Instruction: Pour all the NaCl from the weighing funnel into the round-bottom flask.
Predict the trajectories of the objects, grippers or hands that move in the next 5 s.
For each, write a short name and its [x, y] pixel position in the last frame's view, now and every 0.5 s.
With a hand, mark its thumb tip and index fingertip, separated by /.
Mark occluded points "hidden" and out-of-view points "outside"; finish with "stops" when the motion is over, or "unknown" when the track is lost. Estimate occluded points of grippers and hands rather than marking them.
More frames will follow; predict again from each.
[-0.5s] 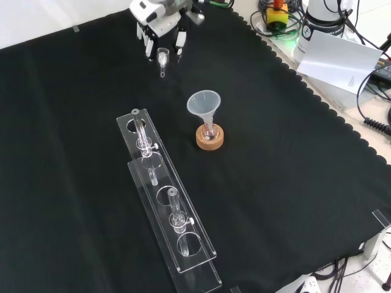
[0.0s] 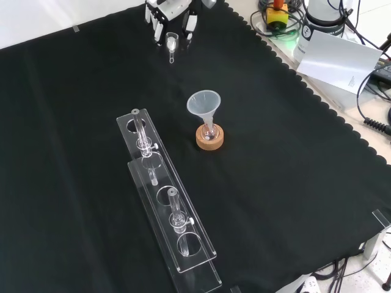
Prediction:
glass weighing funnel: [172, 45] [180, 53] [189, 60] [197, 67] [199, 72] [195, 73] [196, 75] [199, 77] [200, 78] stops
white five-fingered robot hand: [187, 47]/[159, 47] [196, 53]/[168, 55] [204, 58]/[177, 64] [212, 64]/[185, 71] [215, 68]/[187, 77] [211, 69]/[183, 79] [211, 70]/[183, 81] [213, 71]/[186, 84] [214, 72]/[188, 85] stops

